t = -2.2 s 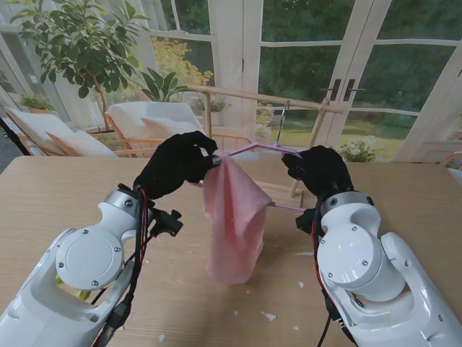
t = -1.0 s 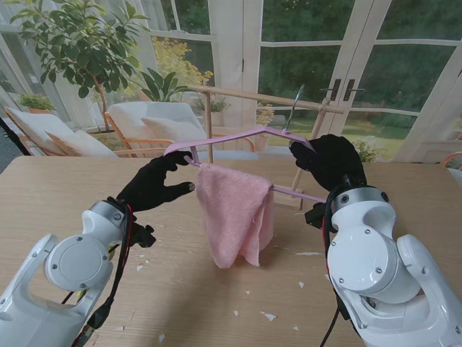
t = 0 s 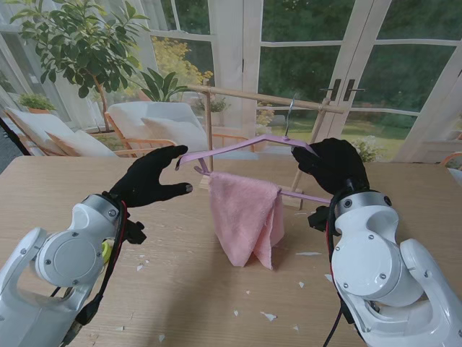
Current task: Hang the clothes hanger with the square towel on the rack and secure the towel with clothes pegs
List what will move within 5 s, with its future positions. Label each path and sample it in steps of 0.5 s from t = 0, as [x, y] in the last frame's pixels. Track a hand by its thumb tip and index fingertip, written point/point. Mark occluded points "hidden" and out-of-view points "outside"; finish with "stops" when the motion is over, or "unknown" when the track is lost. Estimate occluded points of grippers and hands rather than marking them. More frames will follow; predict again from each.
purple clothes hanger: [269, 158] [257, 172] [243, 181] [234, 184] [229, 185] [227, 183] [227, 177] [228, 170] [232, 166] [234, 163] [235, 161]
pink square towel: [246, 216] [238, 231] [228, 238] [223, 239] [221, 241] [219, 241] [217, 239] [216, 236] [214, 233] stops
left black-gloved robot hand: [191, 188]/[186, 149] [201, 190]/[207, 140] [221, 193]/[232, 150] [227, 182]/[226, 158] [228, 173]/[217, 161] [228, 170]/[215, 160] [227, 165]/[215, 156] [226, 160]/[214, 151] [226, 154]/[213, 146] [227, 152]/[215, 144] [228, 150]/[215, 142]
right black-gloved robot hand: [292, 150]/[300, 166] [276, 162]/[284, 177] [256, 171]/[265, 184] [244, 174]/[254, 177] [238, 174]/[248, 169] [232, 173]/[242, 160] [238, 179]/[248, 152] [247, 202]/[251, 171] [245, 233]/[238, 212] [242, 233]/[237, 217] [238, 228]/[234, 210]

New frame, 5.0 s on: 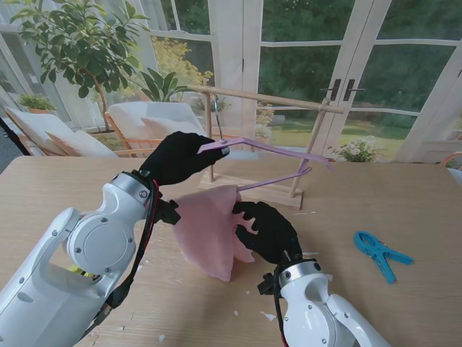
purple clothes hanger: [235, 161] [236, 161] [235, 161] [232, 160] [230, 163] [228, 163] [225, 156] [222, 153] [226, 155] [232, 160] [236, 164]
pink square towel: [214, 229] [214, 230] [214, 233] [219, 235] [234, 231] [253, 223] [259, 221] [252, 216] [253, 218] [256, 223] [257, 226]
left black-gloved robot hand: [228, 150]/[215, 142] [228, 150]/[215, 142] [227, 149]/[214, 141] [223, 147]/[210, 139] [222, 151]/[209, 143] [218, 150]/[205, 142] [210, 142]/[197, 135] [210, 139]/[197, 132] [217, 142]/[204, 135] [225, 147]/[212, 139] [230, 151]/[217, 143]
right black-gloved robot hand: [238, 228]/[234, 210] [233, 225]/[237, 206] [228, 223]/[239, 208] [230, 217]/[240, 201] [244, 201]/[252, 187] [271, 187]/[279, 176] [282, 194]/[292, 183] [279, 199]/[290, 183] [266, 201]/[267, 178] [249, 201]/[243, 181] [237, 199]/[232, 188]

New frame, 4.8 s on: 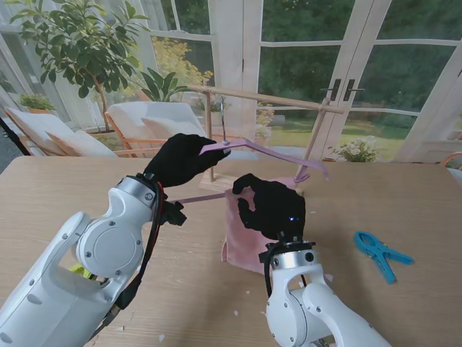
purple clothes hanger: [235, 164] [238, 164] [239, 165] [238, 162] [229, 158] [222, 153] stops
pink square towel: [258, 226] [256, 226] [250, 225] [239, 226] [233, 222] [228, 218] [226, 217] [227, 218] stops
left black-gloved robot hand: [229, 151]/[216, 143] [232, 152]/[219, 144] [235, 152]/[222, 144] [233, 151]/[220, 143] [223, 146]/[210, 139] [215, 142]/[202, 134] stops
right black-gloved robot hand: [240, 200]/[235, 190] [233, 197]/[227, 184] [225, 197]/[220, 186] [220, 202]/[218, 182] [260, 211]/[260, 187] [303, 223]/[307, 194] [359, 246]/[365, 220] [390, 255]/[397, 232] [389, 259]/[400, 236] [378, 270]/[402, 241] [378, 277]/[403, 246]

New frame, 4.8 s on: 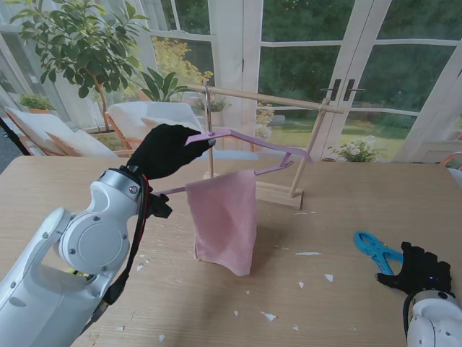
purple clothes hanger: [219, 154] [220, 154] [220, 155] [220, 154] [222, 152] [225, 150] [229, 150] [233, 153] [236, 155] stops
blue clothes peg: [380, 253] [380, 253] [381, 254] [377, 248] [355, 228] [326, 213] [296, 194] [283, 183] [281, 179] stops
left black-gloved robot hand: [214, 142]/[201, 134] [214, 142]/[201, 134] [214, 142]/[201, 134] [215, 142]/[202, 134] [217, 140]/[204, 132] [221, 137]/[208, 129] [225, 137]/[212, 128] [229, 140]/[216, 131] [232, 143]/[219, 134] [233, 145]/[220, 135] [236, 148]/[223, 138]
right black-gloved robot hand: [378, 277]/[404, 245] [379, 277]/[402, 248] [381, 278]/[402, 250] [380, 272]/[399, 242] [364, 254]/[379, 216] [342, 240]/[348, 194] [318, 220]/[314, 176] [305, 206]/[296, 166] [298, 200]/[291, 165] [295, 197]/[289, 166] [293, 198]/[286, 167]

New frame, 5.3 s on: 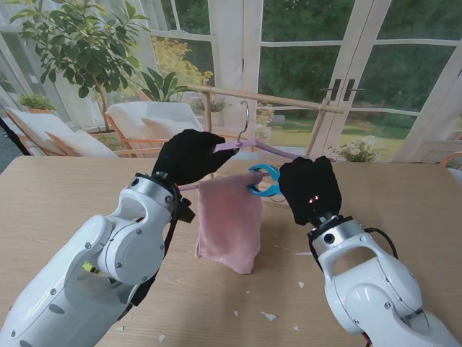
purple clothes hanger: [239, 158] [238, 159] [237, 162] [235, 161] [232, 160] [231, 164] [233, 166] [240, 167] [243, 169] [242, 170] [241, 176]
pink square towel: [230, 220] [230, 222] [229, 226] [228, 225] [228, 224] [228, 227] [230, 229] [233, 230] [235, 231] [235, 232] [232, 238]
blue clothes peg: [276, 181] [268, 184] [268, 187] [269, 185] [269, 183] [270, 190] [272, 194] [279, 197] [281, 198] [280, 201] [276, 214]
left black-gloved robot hand: [238, 150]/[225, 140] [238, 149]/[224, 140] [235, 148]/[222, 139] [232, 146]/[220, 138] [229, 146]/[217, 137] [229, 152]/[218, 143] [231, 156]/[220, 146] [240, 157]/[230, 147] stops
right black-gloved robot hand: [290, 199]/[283, 168] [282, 200]/[274, 169] [274, 210]/[268, 162] [277, 205]/[282, 154] [284, 195]/[299, 146] [290, 182]/[303, 142] [285, 175]/[299, 139] [264, 177]/[281, 136] [248, 167]/[260, 131] [254, 172]/[254, 160] [244, 183]/[250, 167]

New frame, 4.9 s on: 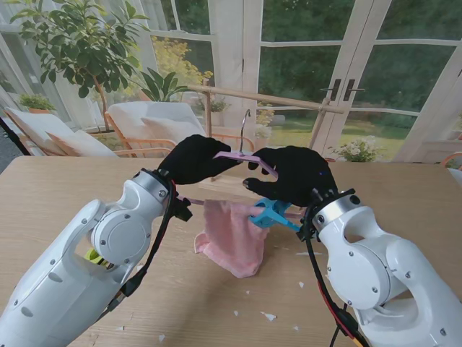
purple clothes hanger: [241, 176] [241, 180] [241, 178] [243, 175] [249, 173] [254, 175] [259, 173] [260, 169] [258, 169] stops
pink square towel: [232, 237] [232, 244] [234, 243] [235, 241] [246, 236] [256, 238] [259, 238] [261, 234] stops
blue clothes peg: [276, 213] [273, 220] [275, 217] [278, 215] [290, 214] [300, 216] [305, 216] [306, 215] [306, 215] [302, 215] [302, 215]
left black-gloved robot hand: [241, 160]/[231, 150] [241, 162]/[232, 150] [240, 162]/[232, 151] [237, 159]/[230, 148] [227, 161]/[225, 141] [203, 159]/[202, 125] [146, 180]/[143, 146] [96, 227]/[87, 198] [68, 278]/[57, 251] [81, 291]/[61, 254] [87, 294]/[67, 260]
right black-gloved robot hand: [245, 182]/[250, 166] [239, 184]/[246, 172] [253, 170]/[242, 171] [237, 163]/[243, 173] [240, 164]/[247, 175] [248, 166]/[255, 177] [256, 163]/[263, 175] [259, 160]/[266, 173] [258, 160]/[266, 173] [254, 160]/[261, 173] [253, 161]/[261, 174]

